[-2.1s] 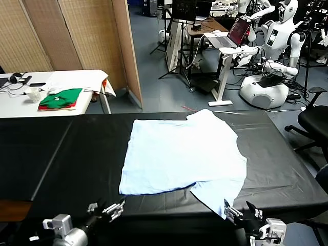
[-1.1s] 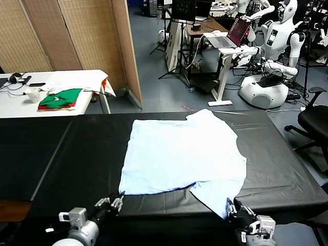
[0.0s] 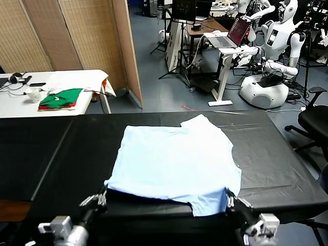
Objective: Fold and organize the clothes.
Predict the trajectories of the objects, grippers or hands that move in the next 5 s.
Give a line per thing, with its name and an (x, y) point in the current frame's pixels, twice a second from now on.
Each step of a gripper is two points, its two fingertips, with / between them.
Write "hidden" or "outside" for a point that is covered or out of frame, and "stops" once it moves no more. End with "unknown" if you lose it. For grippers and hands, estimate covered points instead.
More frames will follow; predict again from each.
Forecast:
light blue T-shirt: (177, 163) (177, 153) (178, 150) (178, 150) (178, 150) (178, 150) (173, 156) (166, 169) (165, 172) stops
robot's left gripper: (108, 187)/(110, 187) (115, 167)/(117, 167) (117, 159)/(119, 159) (112, 155)/(125, 154) (107, 170)/(126, 169) (116, 171)/(123, 172) (107, 176)/(109, 177) (101, 199)/(103, 199) (82, 192)/(107, 193) (96, 162)/(116, 159) (100, 147)/(118, 145)
robot's right gripper: (225, 170)/(223, 170) (224, 152)/(222, 152) (223, 153)/(221, 153) (238, 160)/(219, 159) (239, 169)/(220, 168) (229, 170)/(227, 170) (229, 183)/(227, 183) (226, 191)/(223, 192) (237, 164)/(215, 167) (224, 136)/(205, 140) (210, 125)/(194, 129)

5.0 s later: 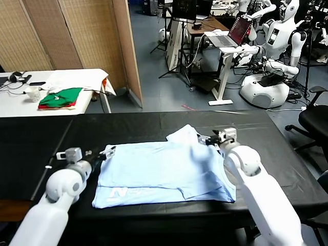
light blue T-shirt: (165, 172) (165, 172) (165, 172) (165, 173) (165, 174) (165, 175) stops
robot's left gripper: (100, 146)/(118, 145) (102, 146)/(118, 145) (108, 147)/(115, 147) (109, 146)/(111, 146) (105, 148)/(107, 148) (107, 157)/(109, 157) (107, 171)/(109, 172) (99, 169)/(113, 172) (97, 163)/(116, 163) (101, 170)/(116, 170) (107, 164)/(109, 164)
robot's right gripper: (210, 125)/(194, 128) (205, 127)/(189, 131) (200, 129)/(192, 131) (200, 124)/(198, 124) (207, 135)/(206, 135) (212, 151)/(211, 151) (211, 165)/(209, 166) (219, 156)/(206, 159) (226, 146)/(208, 148) (224, 149)/(208, 150) (215, 150)/(213, 150)

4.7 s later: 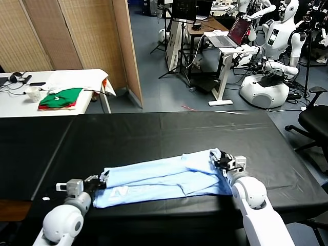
light blue T-shirt: (165, 180) (163, 176) (163, 176) (163, 176) (163, 176) (163, 176) (156, 176) (146, 175) (141, 175) (151, 175) (155, 174)
robot's left gripper: (106, 170)/(111, 170) (108, 161)/(111, 161) (93, 163)/(113, 163) (91, 176)/(110, 173) (95, 178)/(114, 175) (103, 178)/(107, 178) (95, 176)/(97, 176) (66, 168)/(69, 168) (108, 165)/(111, 165) (154, 162)/(157, 162) (166, 159)/(168, 159)
robot's right gripper: (219, 149)/(210, 150) (213, 150)/(210, 150) (228, 147)/(209, 150) (232, 151)/(212, 153) (232, 149)/(211, 152) (230, 149)/(209, 152) (230, 150)/(209, 152) (226, 152)/(206, 154) (233, 157)/(212, 159) (233, 160)/(213, 162) (233, 161)/(212, 162)

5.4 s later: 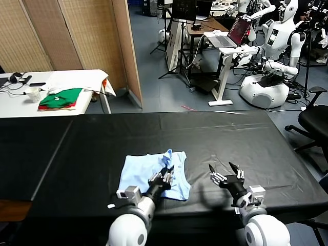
light blue T-shirt: (155, 175) (155, 175) (155, 175) (155, 175) (155, 175) (152, 175) (126, 173) (71, 166) (85, 166) (117, 170) (126, 173)
robot's left gripper: (170, 165)/(176, 165) (154, 161)/(172, 158) (123, 162)/(143, 161) (119, 168)/(136, 164) (118, 175)/(134, 169) (128, 173)/(130, 172) (105, 164)/(108, 164) (45, 149)/(49, 150) (94, 153)/(97, 153) (144, 165)/(147, 165) (123, 156)/(146, 159)
robot's right gripper: (228, 160)/(208, 162) (208, 157)/(189, 162) (196, 166)/(177, 174) (203, 155)/(183, 160) (206, 152)/(185, 156) (207, 151)/(186, 155) (217, 155)/(196, 159) (211, 159)/(191, 162) (209, 164)/(189, 167) (200, 164)/(181, 167) (171, 171)/(153, 175)

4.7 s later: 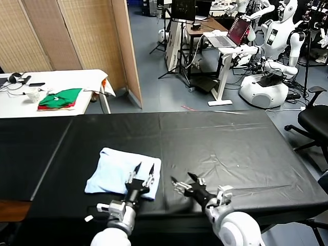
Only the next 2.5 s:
light blue T-shirt: (126, 173) (126, 173) (134, 172) (150, 172) (153, 172) (153, 172)
robot's left gripper: (146, 163)/(155, 165) (111, 156)/(134, 159) (99, 159)/(123, 161) (101, 166)/(124, 167) (101, 174)/(124, 176) (96, 187)/(121, 191)
robot's right gripper: (189, 170)/(171, 173) (165, 173)/(148, 177) (160, 174)/(157, 175) (183, 166)/(181, 167) (212, 162)/(192, 168) (237, 183)/(212, 186)

